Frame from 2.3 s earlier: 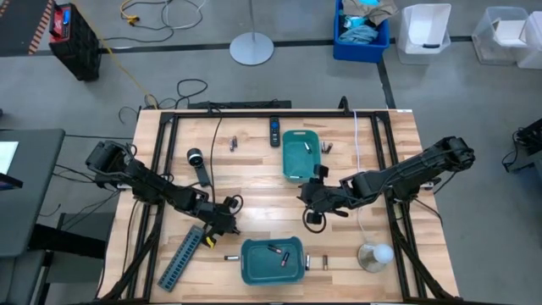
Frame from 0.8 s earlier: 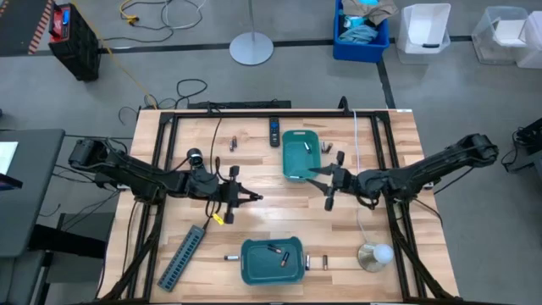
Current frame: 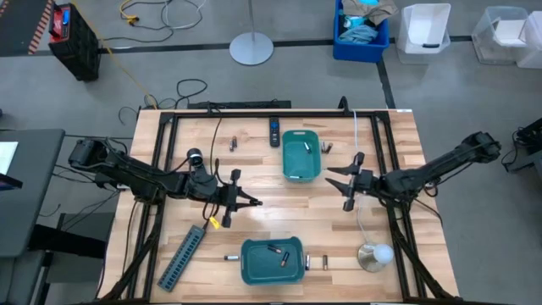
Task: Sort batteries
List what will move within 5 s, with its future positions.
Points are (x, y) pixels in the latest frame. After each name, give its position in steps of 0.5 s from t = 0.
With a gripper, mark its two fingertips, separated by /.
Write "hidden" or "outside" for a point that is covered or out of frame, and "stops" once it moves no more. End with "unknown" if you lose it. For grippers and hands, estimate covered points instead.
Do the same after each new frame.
black and copper battery: (259, 203) (259, 204) (253, 221) (258, 239) (263, 252) (264, 252) (263, 252) (263, 251) (264, 251) (263, 252) hidden
robot's left gripper: (258, 201)/(257, 203) (258, 201)/(257, 204) (254, 216)/(253, 219) (257, 241)/(256, 243) (263, 250)/(259, 254) (263, 232)/(257, 241) (232, 212)/(231, 219) (232, 217)/(231, 224) (225, 183)/(225, 190) (211, 172)/(211, 179) (214, 180)/(213, 187)
robot's right gripper: (326, 179)/(328, 169) (331, 179)/(333, 170) (330, 178)/(333, 169) (330, 177)/(332, 169) (330, 177)/(332, 169) (330, 177)/(332, 169) (328, 175)/(330, 167) (305, 182)/(308, 174) (259, 205)/(260, 196) (232, 227)/(232, 216) (226, 253)/(225, 238)

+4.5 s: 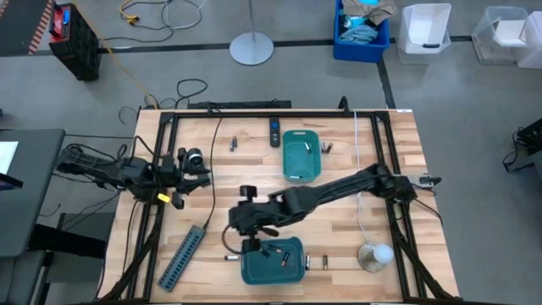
silver and black battery: (231, 258) (231, 258) (231, 258) (231, 258) (231, 258) (231, 258) (231, 258) (231, 258) (232, 252) (234, 242) (236, 232)
robot's left gripper: (211, 172)/(211, 179) (214, 180)/(213, 187) (224, 216)/(221, 224) (227, 252)/(225, 260) (229, 251)/(228, 266) (229, 252)/(228, 266) (230, 252)/(229, 266) (231, 252)/(231, 263) (231, 255)/(231, 257) (231, 248)/(232, 250) (232, 231)/(233, 233)
robot's right gripper: (232, 227)/(232, 216) (226, 253)/(225, 238) (226, 239)/(227, 224) (254, 230)/(258, 214) (278, 224)/(284, 210) (282, 227)/(289, 213) stops

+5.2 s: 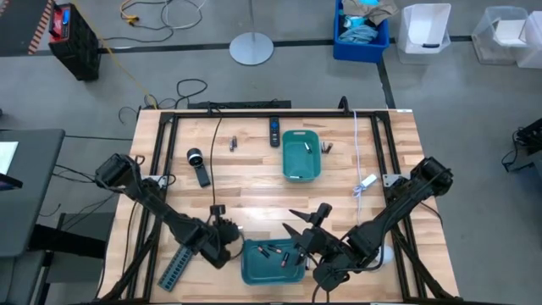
silver and black battery: (236, 229) (256, 202) (276, 176) (292, 155) stops
robot's left gripper: (235, 226)/(236, 229) (248, 204)/(248, 206) (279, 167)/(279, 169) (293, 153)/(293, 155) (292, 143)/(294, 150) (285, 138)/(286, 147) (257, 143)/(258, 152) (245, 153)/(246, 162) stops
robot's right gripper: (284, 223)/(292, 210) (296, 208)/(304, 194) (308, 189)/(316, 176) (315, 183)/(323, 169) (316, 181)/(324, 168) (320, 202)/(326, 189) (324, 227)/(329, 215) (322, 249)/(330, 240) (320, 257)/(330, 250) (321, 263)/(332, 258) (320, 263)/(331, 258)

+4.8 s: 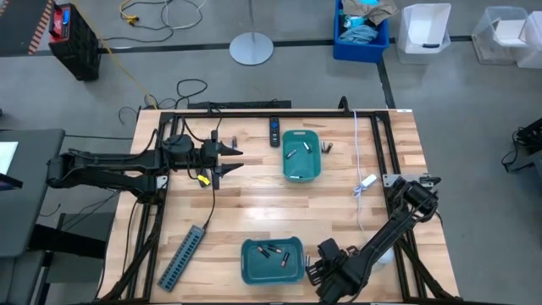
robot's right gripper: (320, 263)/(331, 258) (322, 262)/(331, 258) (326, 261)/(329, 259) (327, 256)/(330, 255) (313, 255)/(315, 254) (281, 260)/(282, 257) (275, 262)/(280, 253) (296, 245)/(305, 234) (320, 238)/(331, 229) (317, 261)/(325, 251) (307, 253)/(315, 241)

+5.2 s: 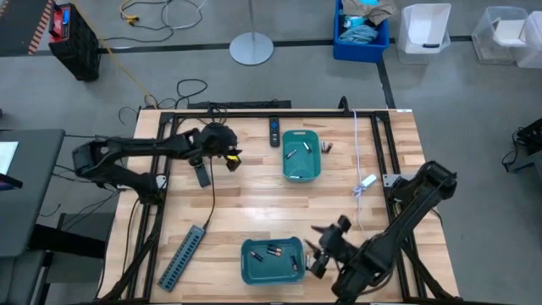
black and copper battery: hidden hidden hidden (235, 141) (235, 141) (235, 141) (235, 141) (235, 141) (235, 141) (241, 140) (249, 138)
robot's left gripper: (237, 143)/(242, 150) (234, 143)/(240, 150) (228, 142)/(235, 148) (227, 143)/(235, 148) (225, 140)/(233, 145) (226, 140)/(233, 145) (229, 138)/(236, 143) (229, 143)/(235, 148) (225, 145)/(232, 150) (226, 147)/(232, 152) (233, 140)/(237, 149)
robot's right gripper: (304, 240)/(312, 227) (311, 194)/(319, 181) (305, 195)/(305, 179) (320, 161)/(323, 147) stops

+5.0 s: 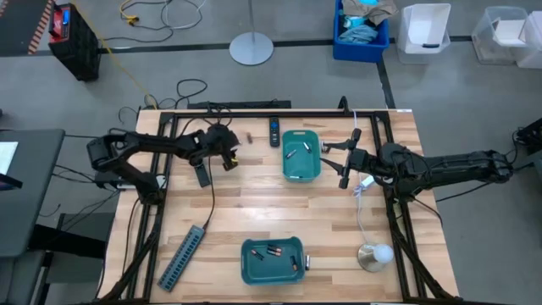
black and copper battery: (249, 138) (257, 136) (263, 134) (267, 133) stops
silver and black battery: hidden hidden hidden (207, 130) hidden hidden hidden hidden (185, 123) stops
robot's left gripper: (233, 140)/(237, 149) (238, 132)/(240, 142) (239, 136)/(241, 145) (222, 116)/(228, 122) (190, 117)/(197, 121) (191, 121)/(198, 125) (186, 124)/(194, 127) (186, 121)/(194, 124) (188, 113)/(196, 116) (184, 113)/(192, 117) (184, 120)/(192, 123)

